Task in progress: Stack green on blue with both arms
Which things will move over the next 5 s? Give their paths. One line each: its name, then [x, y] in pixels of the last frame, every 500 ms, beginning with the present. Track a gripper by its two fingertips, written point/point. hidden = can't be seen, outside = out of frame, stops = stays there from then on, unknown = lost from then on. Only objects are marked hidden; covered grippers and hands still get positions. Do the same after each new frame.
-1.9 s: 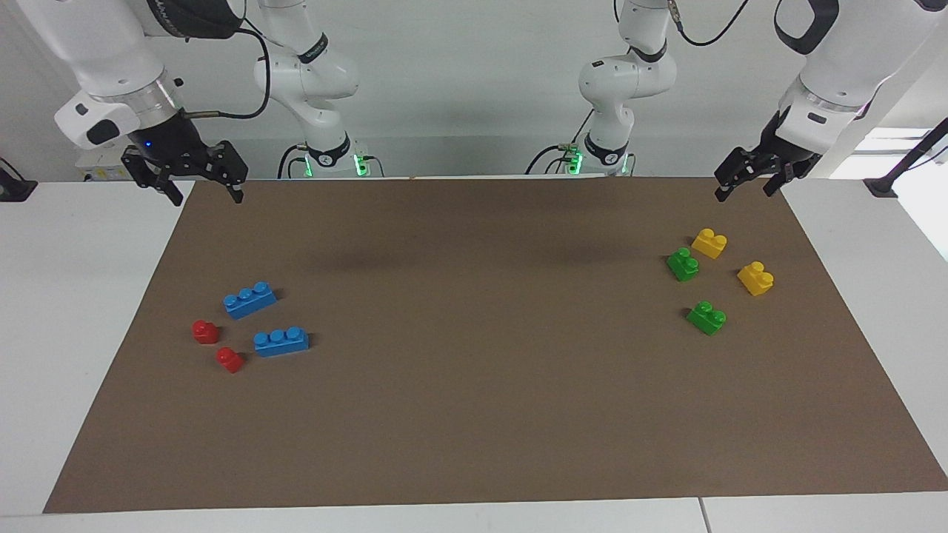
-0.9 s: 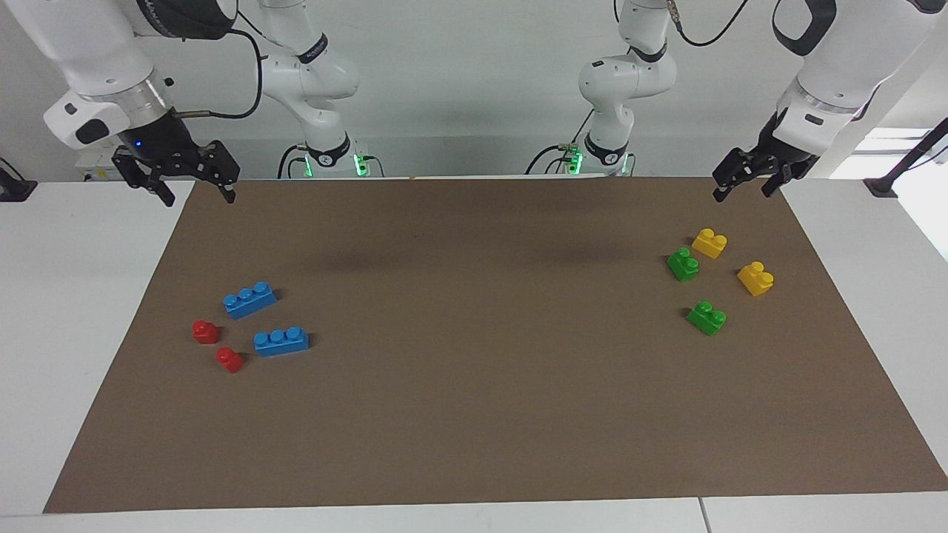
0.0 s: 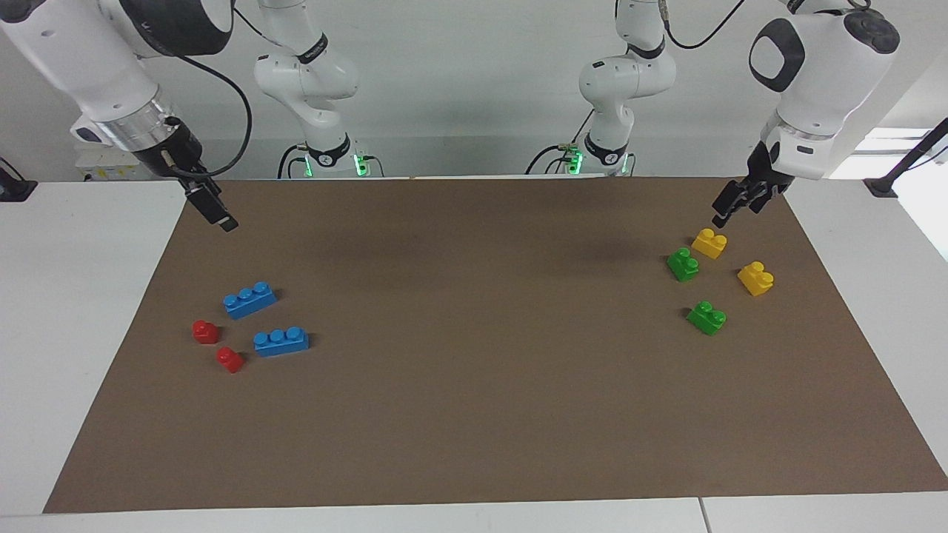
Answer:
robot's left gripper: [721, 222]/[755, 208] [733, 248]/[758, 229] [726, 280]/[743, 256] [723, 301]/[737, 275] [717, 321]/[730, 293] [714, 333]/[727, 304] [710, 338]/[723, 309] [710, 337]/[722, 311] [713, 341]/[724, 315] [712, 341]/[720, 322] [713, 337]/[717, 327]
robot's right gripper: [212, 195]/[231, 226] [235, 225]/[237, 262] [247, 272]/[247, 311] [252, 300]/[250, 339] [256, 314]/[255, 352] [263, 319]/[262, 357] [269, 323]/[268, 359] [267, 325]/[266, 360] [265, 327]/[264, 360] [263, 330]/[262, 358] [264, 337]/[264, 354]

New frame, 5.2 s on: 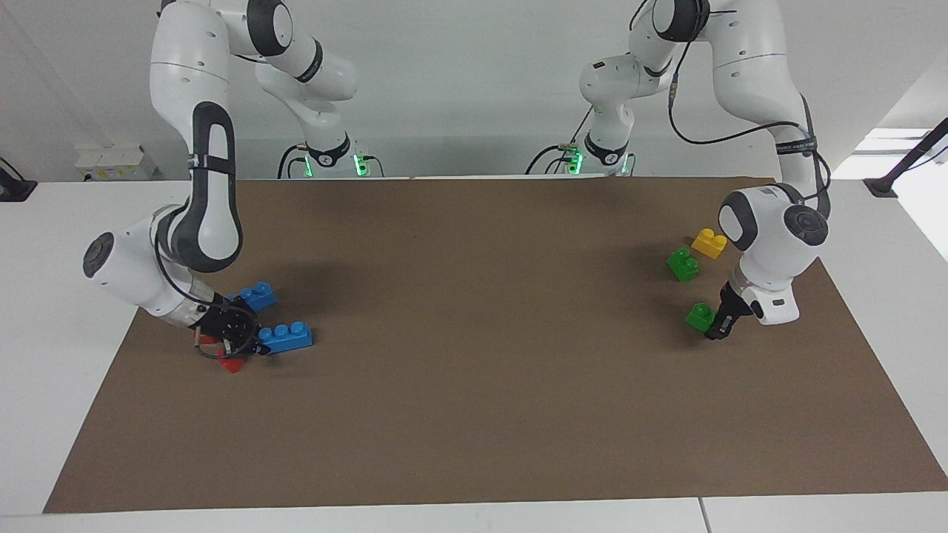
long blue brick: [286, 338] [304, 342] [363, 336] [441, 321] [472, 312] [466, 308] [461, 306] stops
green brick: [704, 318] [704, 302] [697, 275] [679, 252] [630, 251] [601, 251] [525, 265] [494, 281] [481, 288] [473, 290] [472, 292]
robot's left gripper: [713, 337]/[717, 327] [717, 328]/[722, 317] [709, 290]/[712, 278] [692, 269]/[690, 256] [644, 267]/[639, 253] [592, 267]/[588, 254] [540, 277]/[536, 265] [509, 292]/[504, 280] [495, 300]/[491, 288] [486, 301]/[483, 289] [488, 304]/[485, 293]
robot's right gripper: [267, 339]/[267, 352] [278, 341]/[278, 354] [331, 345]/[331, 359] [419, 318]/[419, 333] [451, 308]/[451, 321] [444, 302]/[445, 315] stops

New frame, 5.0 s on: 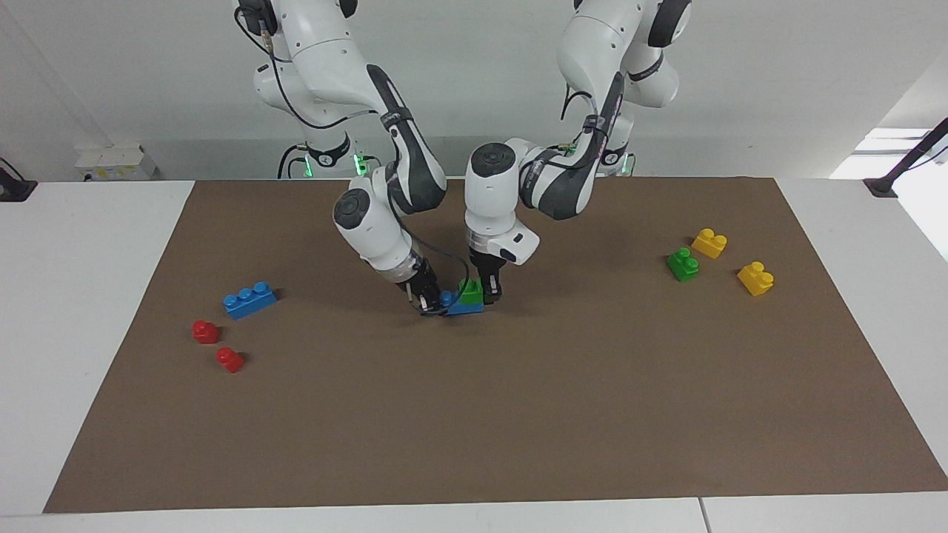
robot's left gripper: [488, 304]/[485, 293] [481, 301]/[479, 290] [480, 305]/[478, 293] [481, 309]/[476, 284] [489, 316]/[488, 284] [527, 323]/[536, 291] [569, 313]/[586, 281] [622, 294]/[648, 266] [675, 270]/[708, 248] [718, 237]/[762, 227] [713, 229]/[759, 226]
robot's right gripper: [442, 301]/[444, 313] [441, 301]/[442, 314] [441, 302]/[442, 314] [440, 302]/[442, 314] [440, 302]/[442, 314] [440, 302]/[442, 314] [438, 294]/[442, 320] [430, 295]/[432, 325] [394, 296]/[396, 327] [374, 297]/[379, 327] [292, 287]/[323, 302]

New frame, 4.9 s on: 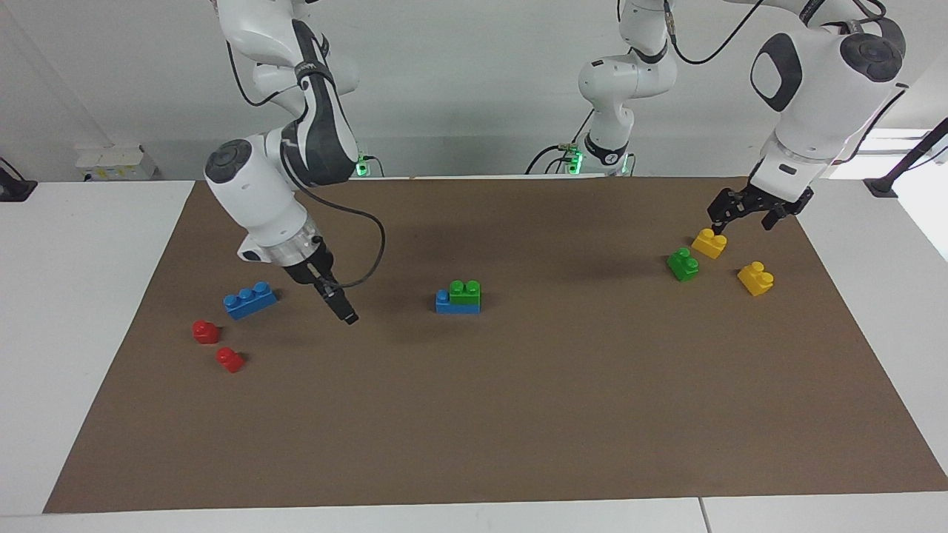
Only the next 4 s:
robot's right gripper: [315, 293]/[338, 314] [255, 259]/[301, 263] [233, 208]/[285, 208] [199, 204]/[253, 202] [198, 202]/[253, 199] [194, 198]/[249, 195] [187, 194]/[242, 193] stops

